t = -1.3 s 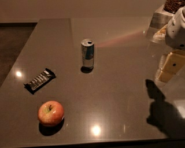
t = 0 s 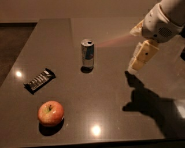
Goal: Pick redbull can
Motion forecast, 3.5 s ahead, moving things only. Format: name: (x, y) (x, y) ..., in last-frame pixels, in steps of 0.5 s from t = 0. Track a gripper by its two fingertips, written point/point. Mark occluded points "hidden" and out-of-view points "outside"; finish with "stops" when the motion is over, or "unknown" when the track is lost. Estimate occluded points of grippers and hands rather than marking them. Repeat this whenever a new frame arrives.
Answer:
blue and silver Red Bull can: (88, 54) (88, 54) (88, 54) (88, 54) (88, 54) (89, 50) (90, 47) (91, 45)
robot gripper: (131, 72)/(131, 33) (112, 66)/(115, 30) (95, 63)/(102, 30) (90, 63)/(97, 32) (85, 63)/(93, 34) (86, 56)/(92, 33) (87, 48)/(92, 32) (88, 43)/(91, 31)

